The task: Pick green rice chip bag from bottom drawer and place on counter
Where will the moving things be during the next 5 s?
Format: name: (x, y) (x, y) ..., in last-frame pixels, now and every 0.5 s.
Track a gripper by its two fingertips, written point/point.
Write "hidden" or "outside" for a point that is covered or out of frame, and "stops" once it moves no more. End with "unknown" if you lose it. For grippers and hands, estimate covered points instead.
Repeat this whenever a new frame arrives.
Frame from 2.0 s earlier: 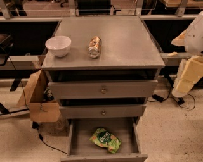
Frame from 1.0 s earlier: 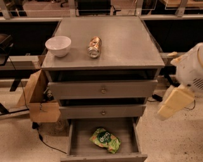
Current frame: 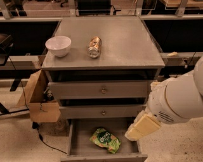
robot gripper: (151, 84)/(128, 137) (147, 91)/(122, 140) (137, 112)/(114, 152) (129, 126)/(107, 158) (124, 123)/(103, 149) (124, 123)/(103, 147) (124, 121)/(103, 143) (117, 122)/(98, 142) (110, 124)/(93, 140) (105, 125)/(90, 139) (105, 125)/(91, 139)

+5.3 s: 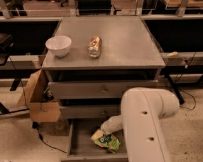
green rice chip bag: (106, 140) (106, 140) (106, 140) (106, 140) (106, 140) (106, 140) (105, 140) (106, 140) (108, 138) (109, 137) (114, 137)
robot gripper: (105, 125)/(92, 139) (107, 125)/(95, 139) (108, 125)/(99, 140) (111, 126)/(101, 143) (111, 127)/(101, 146) (111, 129)/(101, 148) (110, 131)/(101, 148) (109, 133)/(102, 146) (110, 132)/(104, 142) (110, 132)/(106, 139) (115, 132)/(111, 139)

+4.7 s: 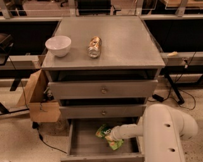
green rice chip bag: (110, 137) (116, 137) (122, 138) (127, 141) (128, 142) (130, 145) (132, 147) (133, 135) (131, 109) (134, 92) (135, 78)
robot gripper: (111, 132)/(106, 138) (118, 132)/(113, 139) (125, 131)/(119, 140) (130, 133)/(124, 144) (130, 133)/(125, 146) (132, 136)/(126, 148) (133, 139)/(128, 151) (134, 126)/(129, 139) (133, 100)/(129, 113) (136, 85)/(131, 97) (136, 72)/(131, 83)

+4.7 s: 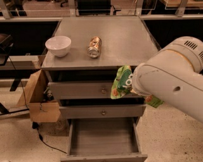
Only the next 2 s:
green rice chip bag: (135, 86) (135, 74) (135, 62) (132, 43) (129, 32)
robot gripper: (137, 80)/(131, 91) (136, 68)/(131, 79) (136, 56)/(131, 66) (131, 38)/(126, 47) (129, 28)/(124, 36)

